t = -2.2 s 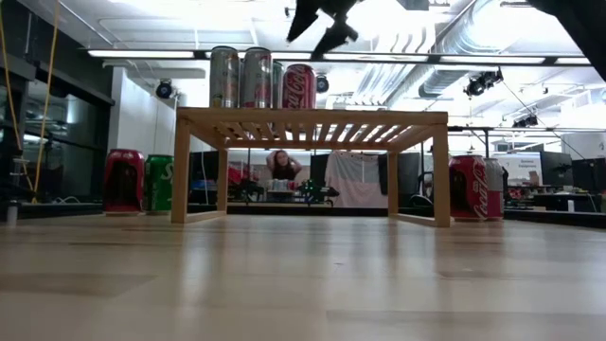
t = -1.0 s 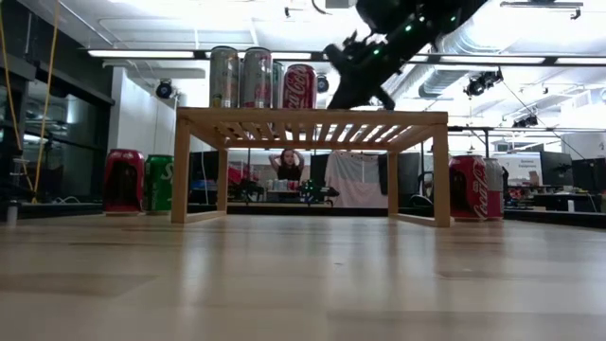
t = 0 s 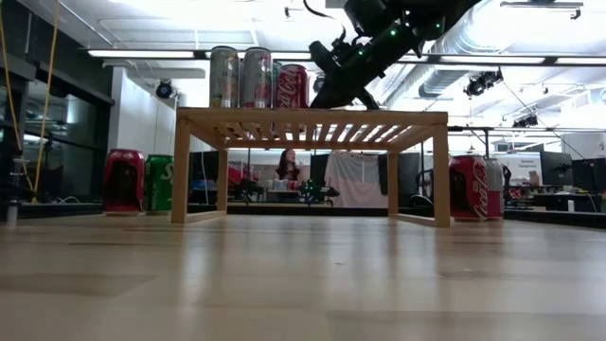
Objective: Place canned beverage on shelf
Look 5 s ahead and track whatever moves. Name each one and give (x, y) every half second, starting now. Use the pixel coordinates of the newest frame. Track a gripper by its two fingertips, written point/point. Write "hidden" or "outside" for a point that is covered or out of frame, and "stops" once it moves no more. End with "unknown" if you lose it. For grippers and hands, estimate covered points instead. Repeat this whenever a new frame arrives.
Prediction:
red Coca-Cola can: (123, 182) (123, 182) (123, 182) (123, 182) (123, 182) (123, 182) (123, 182) (120, 171) (112, 119) (103, 74) (108, 26)
robot's left gripper: outside outside outside (116, 75)/(154, 76) (95, 130)/(136, 137) (99, 152)/(142, 154) (102, 169)/(143, 171) (105, 160)/(135, 160) (105, 115)/(131, 103) (82, 75)/(103, 57) (77, 34)/outside
robot's right gripper: (312, 109)/(312, 109) (358, 91)/(358, 91) (392, 46)/(392, 46) (385, 68)/(385, 68) (384, 71)/(384, 71) stops

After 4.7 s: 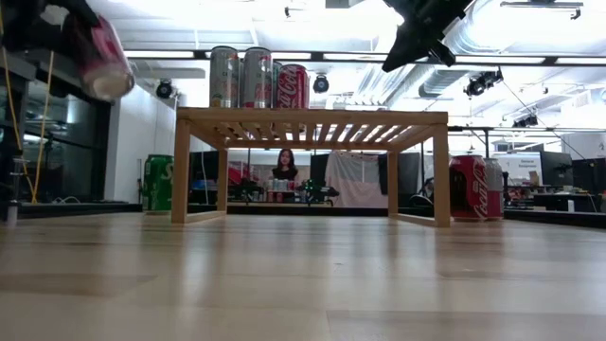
red Coca-Cola can: (98, 57) (116, 0) hidden hidden hidden hidden hidden hidden hidden (400, 0) (379, 0)
robot's left gripper: (84, 60)/(97, 33) outside outside outside outside outside outside outside outside outside outside
robot's right gripper: (385, 71)/(385, 71) (387, 72)/(387, 72) (378, 41)/(378, 41) outside outside outside outside outside outside outside outside/(337, 17)

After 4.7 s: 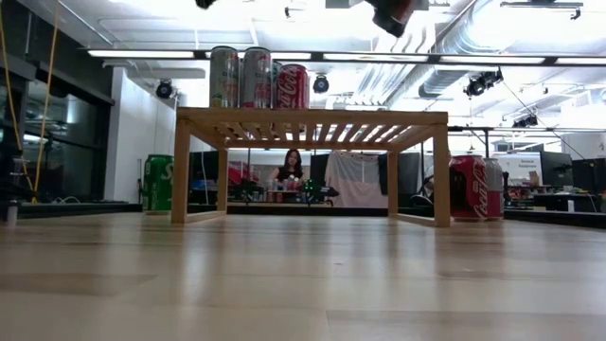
red Coca-Cola can: (400, 0) (365, 0) (330, 0) (309, 0) (305, 0) (305, 0) (304, 11) (302, 29) (300, 44) (302, 48) (307, 52)
robot's left gripper: outside outside outside outside outside outside outside (298, 38)/(309, 12) (317, 54)/(332, 37) stops
robot's right gripper: outside/(376, 16) outside/(318, 15) outside/(296, 5) outside/(283, 5) outside outside outside/(294, 5) outside/(324, 4) outside/(321, 31) (290, 18)/(317, 54) (293, 21)/(313, 49)

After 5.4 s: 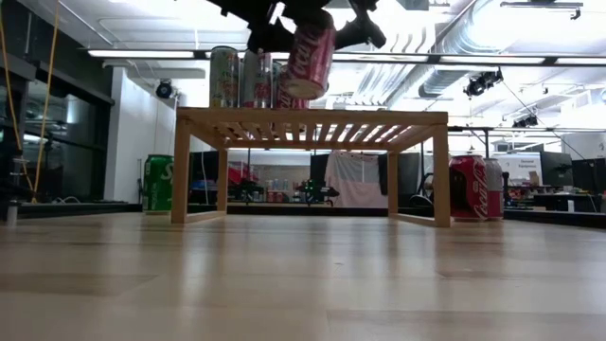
red Coca-Cola can: (311, 56) (334, 54) (350, 69) (329, 67) (301, 65) (292, 76) stops
robot's left gripper: (313, 50)/(333, 26) outside outside outside outside outside outside outside outside outside outside
robot's right gripper: (299, 27)/(320, 52) (335, 22)/(354, 42) (328, 54)/(346, 64) (317, 55)/(334, 72) (288, 43)/(309, 63) (277, 56)/(300, 70) (279, 63)/(302, 76) (276, 60)/(305, 76) (315, 32)/(336, 46) (399, 31)/(420, 51) outside/(428, 26)

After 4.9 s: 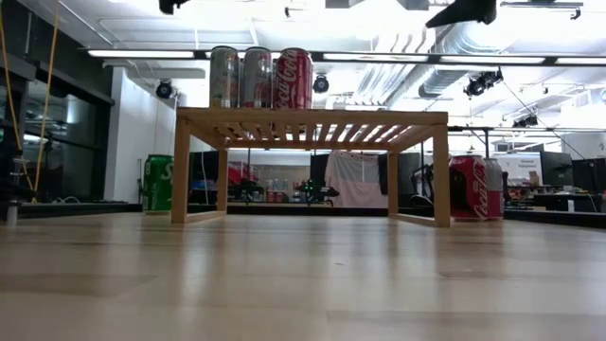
robot's left gripper: outside outside (187, 60)/(202, 46) (200, 99)/(200, 98) (212, 110)/(212, 110) (212, 109)/(212, 109) (197, 42)/(197, 42) (189, 4)/(189, 4) (190, 3)/(190, 3) (190, 1)/(190, 1) (195, 8)/(195, 8)
robot's right gripper: outside/(425, 27) outside/(431, 30) outside/(432, 31) (406, 9)/(425, 41) (405, 11)/(424, 43) (405, 11)/(424, 43) (450, 70)/(489, 81) (454, 107)/(498, 108) (444, 131)/(486, 130) (447, 159)/(490, 162) (448, 167)/(491, 169)

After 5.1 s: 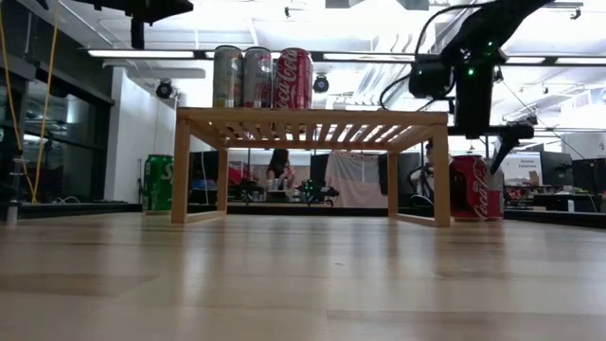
red Coca-Cola can: (467, 189) (470, 189) (466, 138) (412, 65) (369, 46) (361, 73) (359, 83) (357, 83) (356, 83) (360, 83) (366, 81)
robot's right gripper: (447, 172)/(490, 174) (455, 175)/(488, 175) (451, 125)/(482, 129) (405, 44)/(428, 54) (356, 10)/(373, 27) (353, 62)/(374, 71) (347, 75)/(369, 83) (341, 72)/(370, 83) (349, 55)/(372, 67) (360, 54)/(367, 62) (366, 51)/(366, 60)

